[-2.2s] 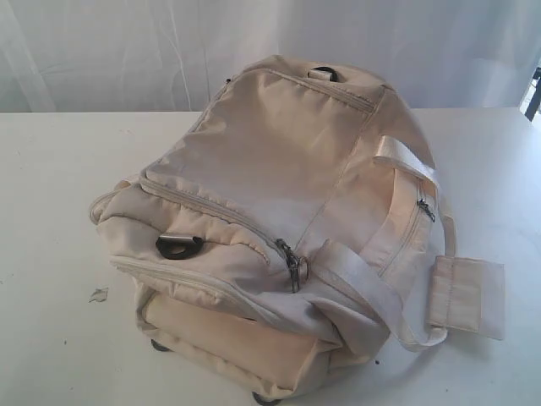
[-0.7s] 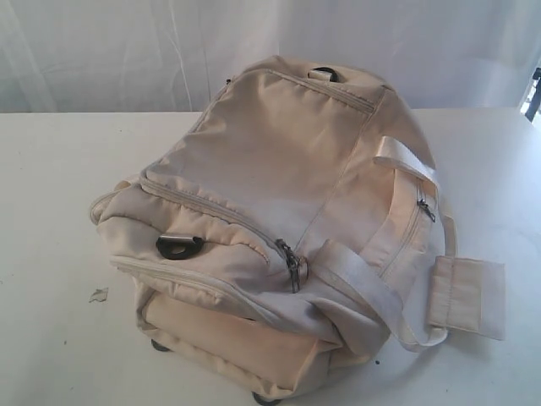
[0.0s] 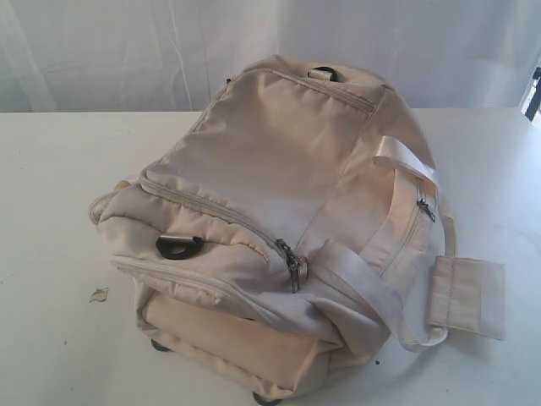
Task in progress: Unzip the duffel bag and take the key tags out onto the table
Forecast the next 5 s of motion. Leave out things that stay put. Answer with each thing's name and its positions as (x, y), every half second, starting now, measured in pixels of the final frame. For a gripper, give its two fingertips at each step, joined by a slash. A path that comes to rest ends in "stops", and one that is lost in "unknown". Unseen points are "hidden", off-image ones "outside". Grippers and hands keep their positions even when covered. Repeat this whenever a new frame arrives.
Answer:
beige duffel bag: (277, 226) (277, 226) (277, 226) (277, 226) (277, 226) (278, 226) (279, 227) (283, 232) (286, 240) (279, 247) (277, 245)
robot's left gripper: outside outside outside outside outside (53, 193)/(56, 194) (104, 199)/(106, 200) (122, 178)/(125, 180) (98, 249)/(139, 241) (101, 215)/(124, 205) (96, 220)/(102, 218)
robot's right gripper: outside outside outside (462, 162)/(462, 162) (436, 106)/(436, 106) (399, 136)/(414, 132) (405, 178)/(418, 173) (432, 189)/(432, 189) (424, 232)/(424, 232) (386, 272)/(386, 272) (361, 228)/(392, 215)

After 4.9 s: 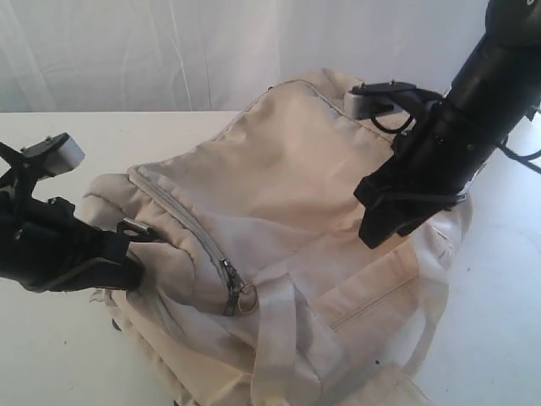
beige duffel bag: (278, 246) (266, 239) (250, 236) (243, 239) (249, 252) stops
robot's left gripper: (104, 218)/(109, 216) (33, 186)/(38, 185) outside outside outside outside/(7, 125) outside outside outside outside outside
robot's right gripper: (363, 244)/(392, 233) (390, 191)/(424, 173) (381, 136)/(428, 116) (396, 177)/(401, 175) (429, 210)/(435, 208) (416, 217)/(440, 210) (379, 103)/(435, 91) (146, 258)/(191, 232) (108, 265)/(154, 235) (103, 276)/(138, 251) (124, 266)/(125, 265)

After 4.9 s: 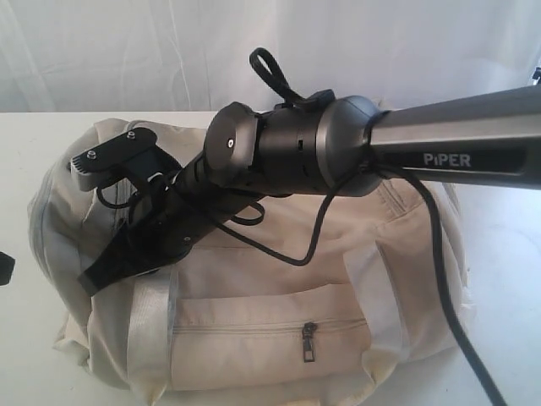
robot's left gripper: outside outside outside outside/(9, 142) outside/(37, 159) (28, 178)/(33, 177) (25, 211)/(30, 210) (4, 213)/(10, 212) outside/(9, 78) (89, 81)/(116, 85) (82, 74)/(88, 75)
robot's right gripper: (121, 266)/(122, 265) (126, 219)/(128, 218) (107, 161)/(108, 160) (112, 128)/(113, 127) (115, 116)/(116, 116) (145, 108)/(146, 107) (151, 104)/(151, 104) (188, 110)/(189, 109) (189, 111)/(190, 111) (189, 112)/(189, 111) (204, 110)/(205, 109)

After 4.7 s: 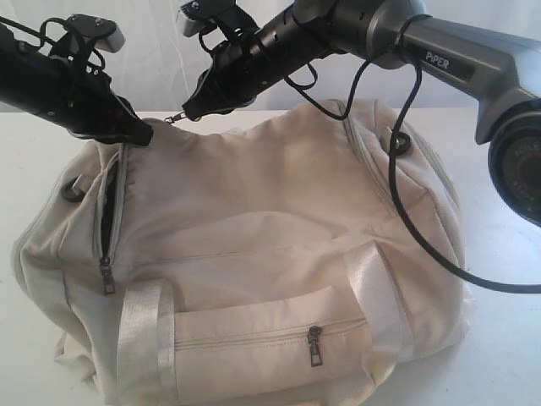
robot's left gripper: (99, 86)/(104, 87) (78, 71)/(83, 72) (77, 72)/(82, 73) (77, 73)/(82, 74) (77, 74)/(82, 76) (50, 48)/(97, 65) outside/(203, 6) (281, 9)/(300, 26) (279, 7)/(284, 11) (266, 10)/(271, 13) (260, 16)/(265, 19)
robot's right gripper: (192, 113)/(193, 112) (217, 106)/(218, 105) (270, 82)/(271, 82) (334, 70)/(335, 70) (378, 73)/(379, 73) (376, 70)/(377, 70) (372, 65)/(372, 65) (371, 64)/(372, 64) (379, 71)/(380, 71) (384, 90)/(385, 90) (397, 78)/(398, 78)

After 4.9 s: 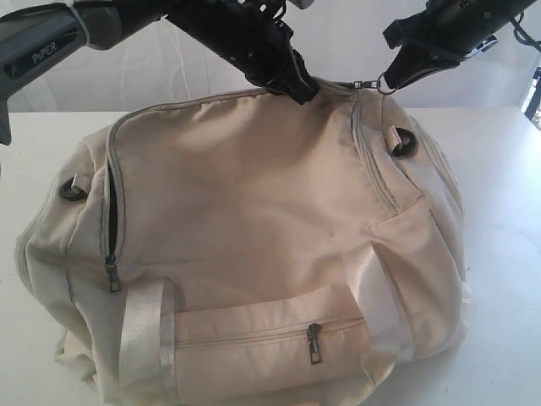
robot's left gripper: (262, 16)/(268, 19) (253, 20)/(258, 22) (245, 28)/(250, 29) (237, 49)/(250, 57) (267, 28)/(289, 47) (292, 3)/(303, 11) (277, 6)/(294, 21) (285, 28)/(289, 31) (252, 15)/(256, 18) (255, 14)/(259, 16) (254, 26)/(258, 28)
robot's right gripper: (396, 83)/(397, 83) (395, 77)/(396, 77) (388, 74)/(389, 74) (386, 70)/(387, 70) (370, 87)/(371, 87) (370, 88)/(371, 88) (370, 89)/(371, 89) (370, 91)/(371, 91) (376, 99)/(377, 99) (389, 110)/(390, 110) (441, 179)/(442, 179)

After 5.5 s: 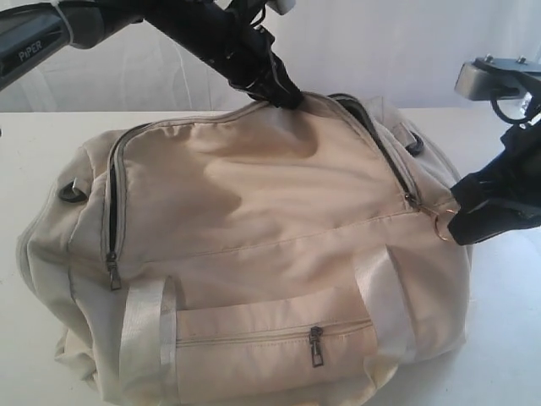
robot's left gripper: (255, 32)/(259, 34) (265, 44)/(268, 45) (258, 9)/(262, 10) (285, 107)/(289, 110) (348, 303)/(353, 308) (345, 309)/(354, 318) (285, 184)/(325, 223) (225, 96)/(264, 137) (162, 292)/(191, 329) outside/(11, 106) outside/(23, 138)
robot's right gripper: (457, 239)/(458, 238) (436, 224)/(473, 216) (444, 188)/(488, 177) (443, 163)/(490, 153) (423, 133)/(469, 131) (423, 133)/(469, 131) (423, 138)/(469, 135) (422, 147)/(468, 144) (421, 151)/(466, 147) stops

